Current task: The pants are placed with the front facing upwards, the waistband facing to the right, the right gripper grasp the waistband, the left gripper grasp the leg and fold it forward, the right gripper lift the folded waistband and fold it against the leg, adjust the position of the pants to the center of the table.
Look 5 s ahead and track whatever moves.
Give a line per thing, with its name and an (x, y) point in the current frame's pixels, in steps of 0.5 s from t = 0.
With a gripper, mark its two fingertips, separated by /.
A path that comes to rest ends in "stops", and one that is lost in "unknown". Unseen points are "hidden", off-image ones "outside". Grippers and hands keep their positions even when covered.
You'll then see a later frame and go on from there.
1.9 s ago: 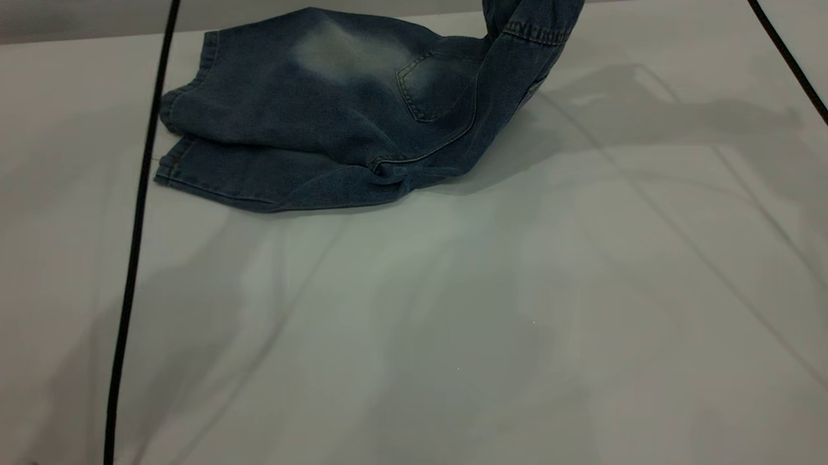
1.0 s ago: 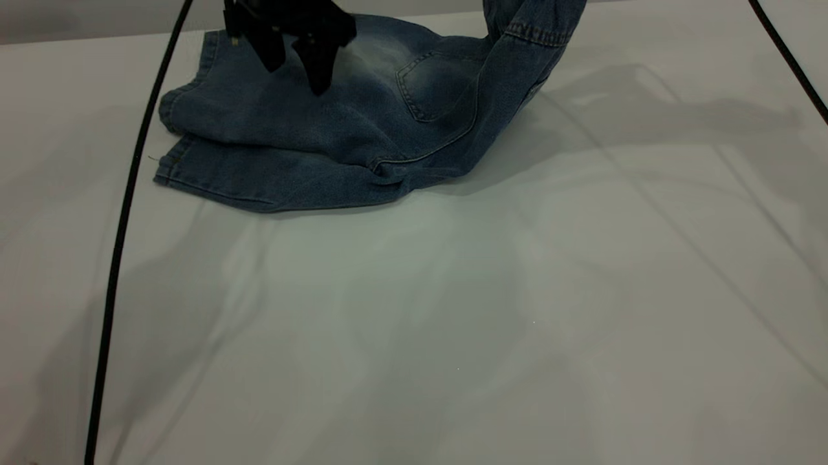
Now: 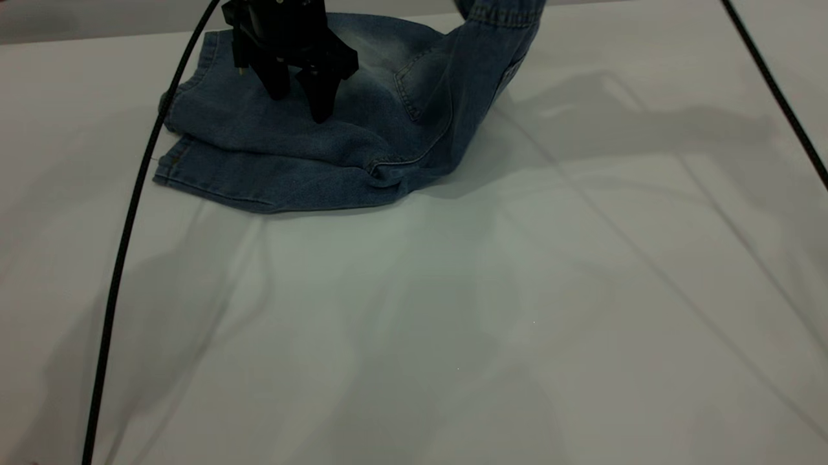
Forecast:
blue denim shorts: (352, 105) (331, 106) (321, 107) (320, 107) (317, 109) (314, 110) (307, 113) (296, 120) (279, 127) (265, 135) (263, 136)
robot's left gripper: (285, 99)/(319, 116) (285, 99)/(319, 116) (285, 99)/(319, 116) (278, 93)/(312, 112) outside/(289, 15) outside outside outside stops
robot's right gripper: outside outside outside outside outside outside outside (268, 14)/(278, 20) (205, 50)/(216, 55) (190, 65)/(236, 90) (267, 28)/(316, 57)

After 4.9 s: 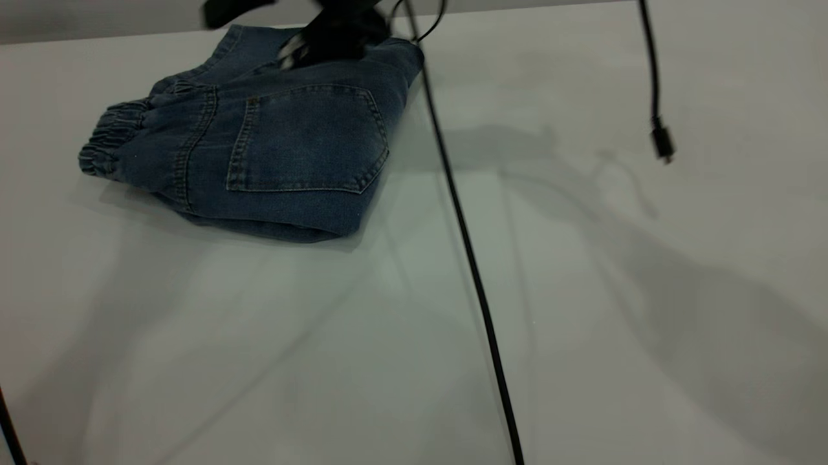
blue denim shorts: (263, 136) (263, 136) (263, 136) (263, 136) (272, 138) (309, 146) (346, 155) (375, 161) stops
robot's left gripper: outside outside outside (201, 19)/(245, 38) (246, 144)/(283, 164) (268, 168)/(306, 184) (342, 190)/(380, 210) (379, 175)/(424, 190) (374, 184)/(425, 187) (357, 134)/(395, 162) (353, 152)/(377, 188)
robot's right gripper: (228, 47)/(281, 76) outside outside stops

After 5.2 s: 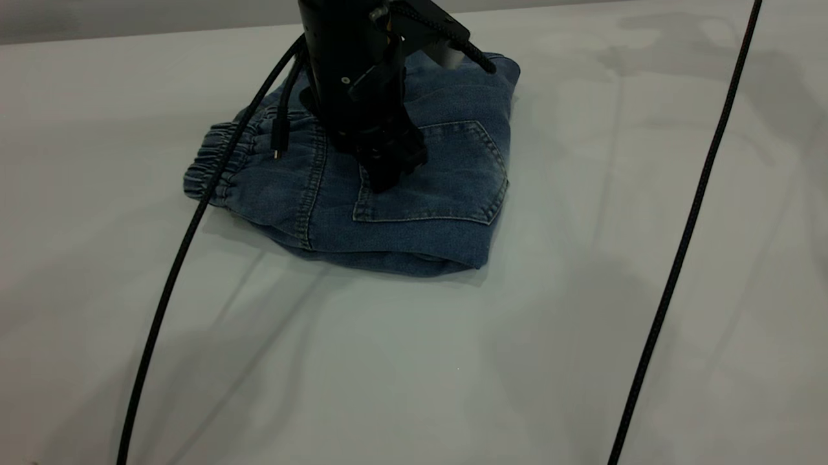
blue denim shorts: (369, 163) (380, 165) (401, 167) stops
robot's left gripper: (350, 155)/(381, 186) (360, 177)/(406, 191) (417, 191)/(468, 189) (388, 144)/(438, 154) outside outside outside outside outside outside outside

